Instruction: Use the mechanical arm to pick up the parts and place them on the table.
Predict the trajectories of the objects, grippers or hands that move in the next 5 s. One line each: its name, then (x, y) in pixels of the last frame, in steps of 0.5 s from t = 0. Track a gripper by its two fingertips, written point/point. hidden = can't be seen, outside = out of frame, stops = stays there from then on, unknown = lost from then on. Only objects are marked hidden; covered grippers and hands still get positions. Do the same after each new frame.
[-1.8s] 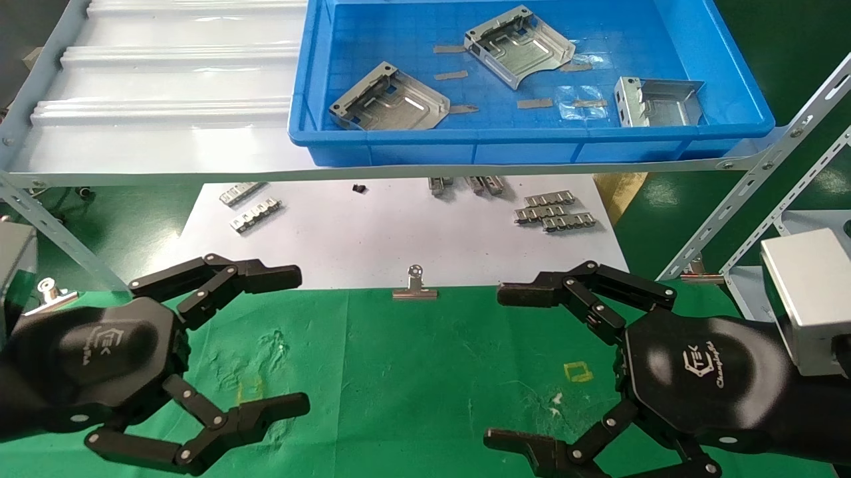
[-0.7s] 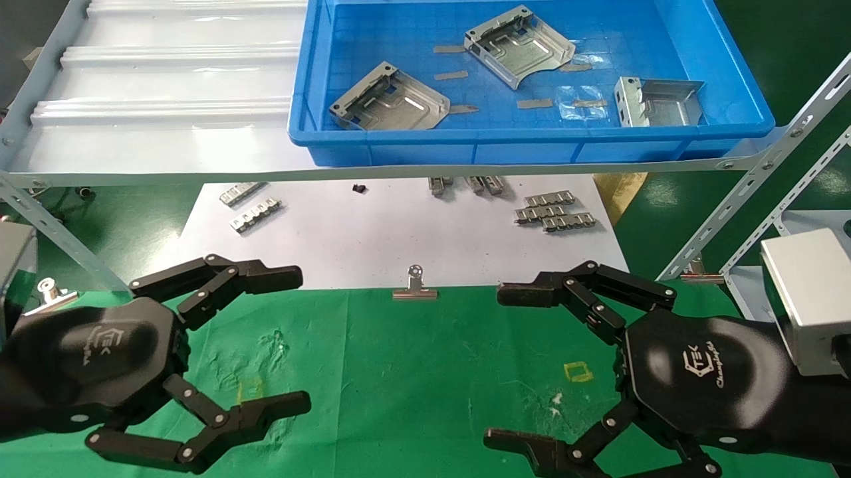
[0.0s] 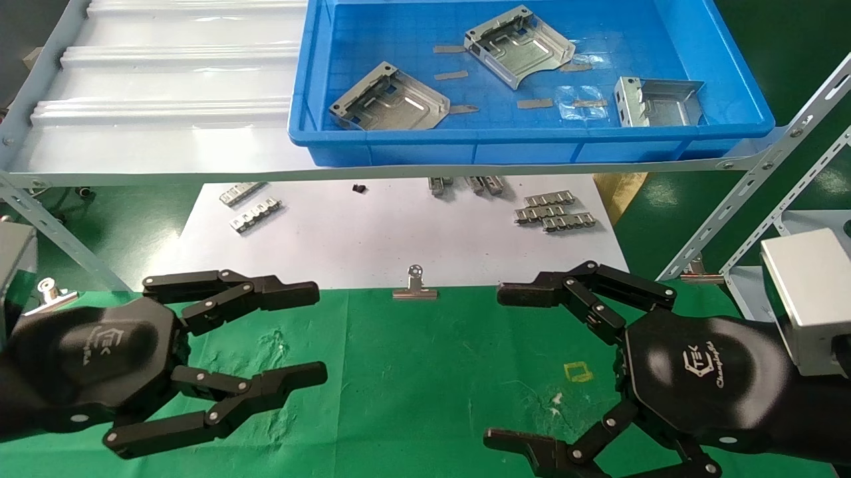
silver sheet-metal bracket: (519, 46) (519, 46) (519, 46) (519, 46) (519, 46) (519, 46) (519, 46) (519, 46) (519, 46) (519, 46) (515, 23)
robot's left gripper: (289, 312)/(280, 250) (294, 290)/(291, 265) (294, 280)/(294, 275) (294, 280)/(294, 275) (294, 280)/(294, 275) (294, 280)/(294, 275) (295, 283)/(293, 272) (293, 300)/(287, 258) (285, 320)/(275, 245) (279, 330)/(268, 241) (278, 331)/(268, 240)
robot's right gripper: (501, 454)/(504, 333) (501, 454)/(504, 333) (501, 454)/(504, 333) (501, 454)/(504, 333) (498, 392)/(507, 286) (468, 126)/(504, 77) (472, 65)/(515, 32) (474, 72)/(514, 43) (474, 80)/(503, 59) (478, 82)/(490, 73) (477, 60)/(479, 58)

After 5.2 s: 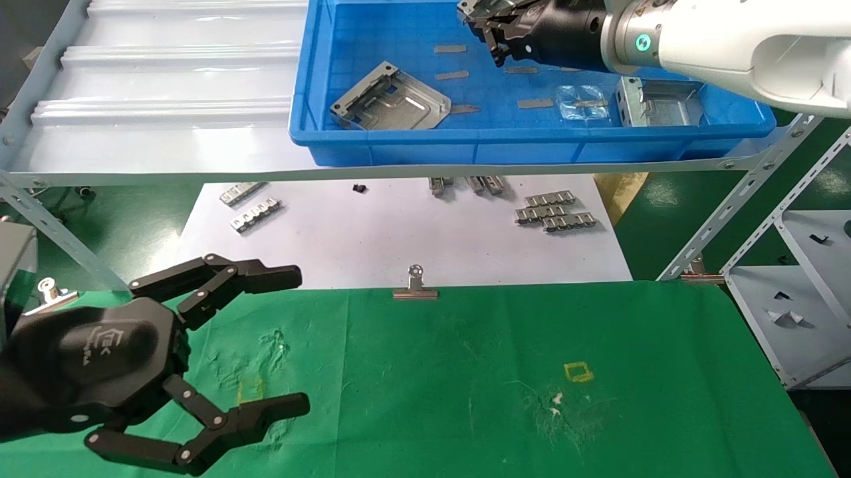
silver sheet-metal bracket: (512, 7) (474, 13) (476, 158) (528, 343) (556, 370) (576, 357) (589, 344) stops
robot's right gripper: (475, 40)/(477, 38) (451, 68)/(452, 65) (477, 217)/(477, 213) (535, 409)/(534, 405) (574, 445)/(573, 441) (585, 421)/(584, 418) (596, 395)/(595, 392) (589, 389)/(585, 378) (551, 372)/(548, 336) (541, 382)/(539, 325) (505, 393)/(507, 325)

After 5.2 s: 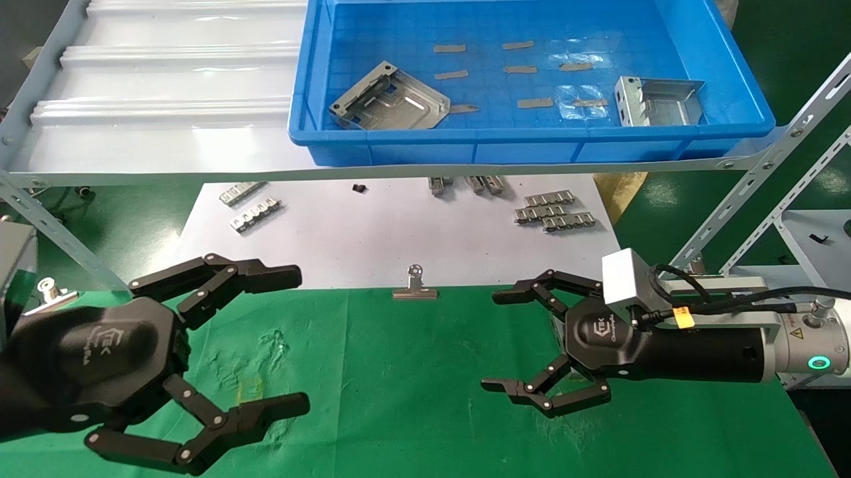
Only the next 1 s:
robot's right gripper: (494, 394)/(498, 323) (485, 399)/(491, 318) (493, 425)/(498, 322)

